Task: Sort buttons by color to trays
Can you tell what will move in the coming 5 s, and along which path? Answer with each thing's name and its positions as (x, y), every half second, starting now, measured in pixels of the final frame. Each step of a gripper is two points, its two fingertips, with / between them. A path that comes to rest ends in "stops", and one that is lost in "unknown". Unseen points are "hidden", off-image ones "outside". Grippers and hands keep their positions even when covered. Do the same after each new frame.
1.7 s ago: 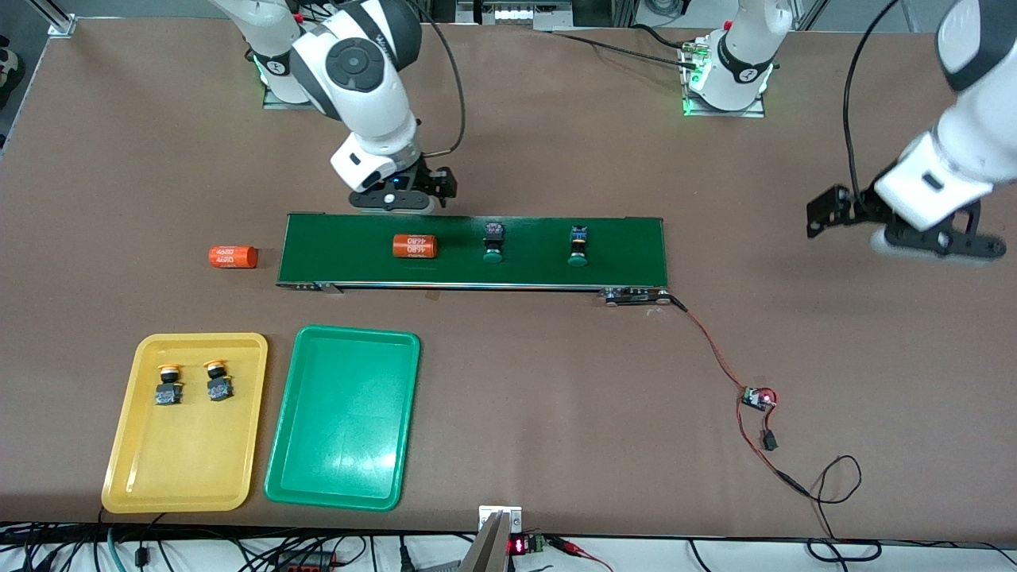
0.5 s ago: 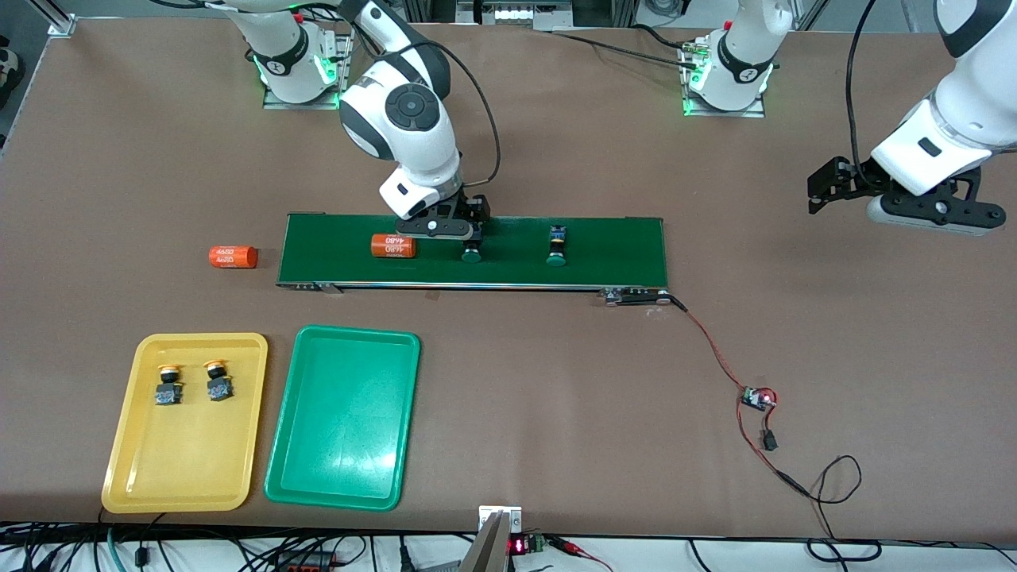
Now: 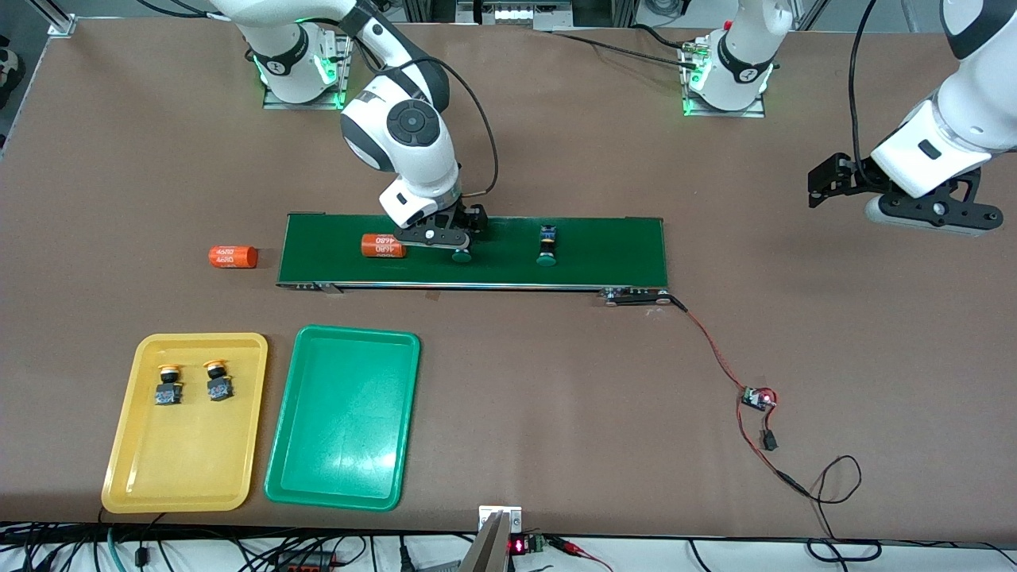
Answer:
green push button: (462, 243) (453, 243) (444, 245) (435, 247) (419, 256) (364, 309) (323, 361) (325, 379) (326, 386) stops
green push button: (547, 243) (538, 243) (528, 243) (518, 243) (509, 243) (500, 243) (490, 243) (480, 243) (470, 243) (462, 243) (451, 243)
orange cylinder: (383, 245) (374, 245) (364, 245) (354, 245) (345, 245) (337, 245) (332, 245) hidden hidden hidden hidden
robot's left gripper: (812, 203)/(875, 212) (810, 206)/(873, 215) (814, 207)/(876, 215) (816, 209)/(879, 216) (821, 217)/(885, 224) (830, 226)/(896, 233) (834, 230)/(902, 237) stops
robot's right gripper: (429, 231)/(471, 235) (424, 235)/(467, 240) (418, 247)/(458, 252) (426, 258)/(444, 260) (413, 268)/(431, 271) (331, 328)/(352, 329) (323, 383)/(344, 381) (316, 397)/(336, 394) (305, 397)/(348, 389) (299, 372)/(347, 365) (324, 308)/(371, 308)

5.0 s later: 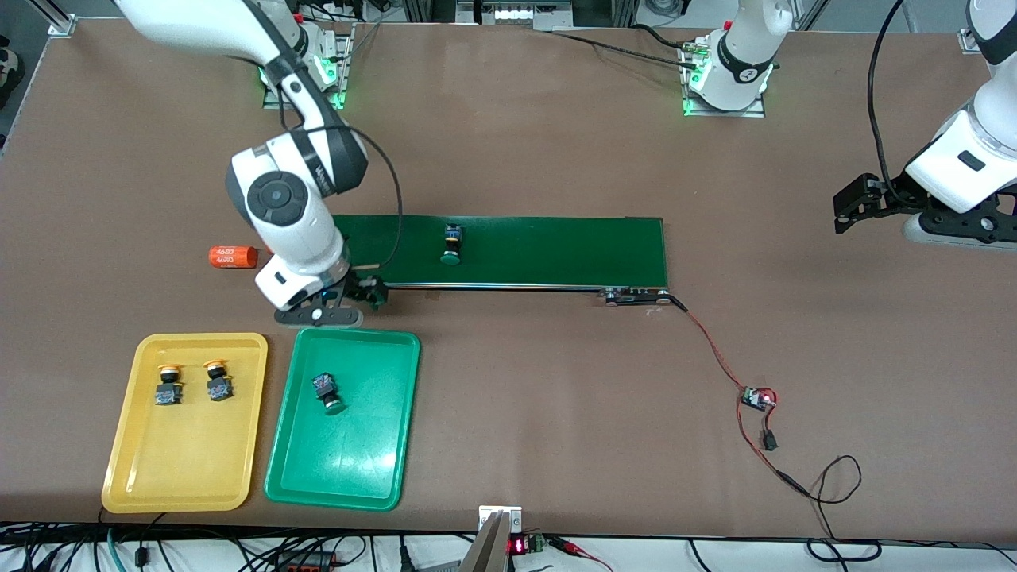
green push button: (451, 243) (442, 243) (432, 243) (422, 243) (413, 243) (404, 244) (394, 255) (382, 298) (370, 341) (361, 377) (364, 383)
orange cylinder: hidden (275, 245) (265, 235) (275, 222) (281, 214) (277, 217) stops
robot's right gripper: (325, 307)/(372, 307) (357, 263)/(404, 264) (384, 246)/(429, 248) (393, 239)/(436, 239) (394, 238)/(435, 238) (399, 247)/(422, 247) (393, 258)/(408, 259) (363, 308)/(379, 307) (347, 370)/(363, 369) (351, 389)/(366, 387) (333, 394)/(375, 389)

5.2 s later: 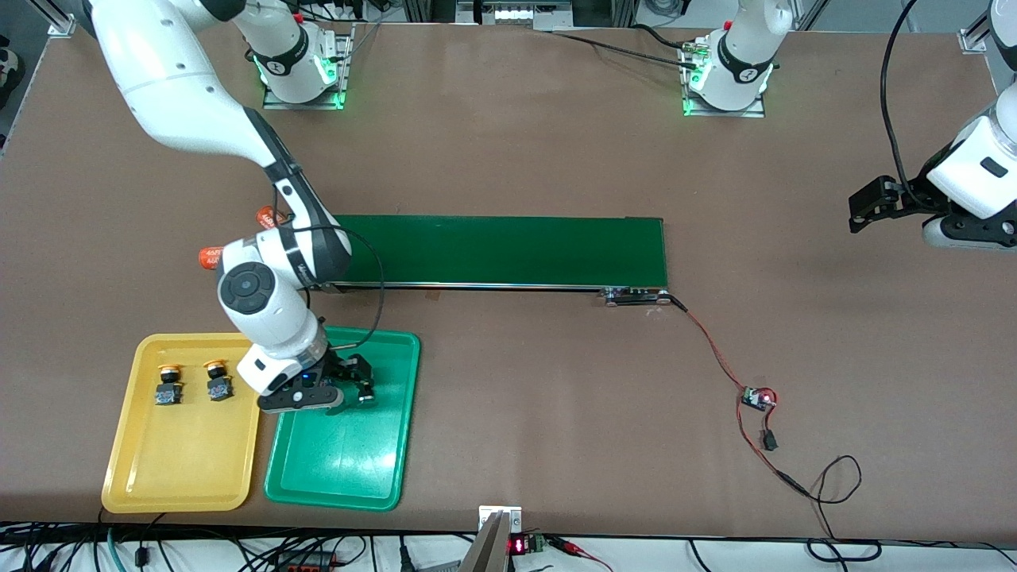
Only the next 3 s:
robot's right gripper: (311, 390)/(358, 386) (237, 345)/(291, 343) (120, 285)/(183, 287) (60, 222)/(125, 227) (66, 201)/(131, 206) (74, 186)/(137, 191) (78, 181)/(141, 186)

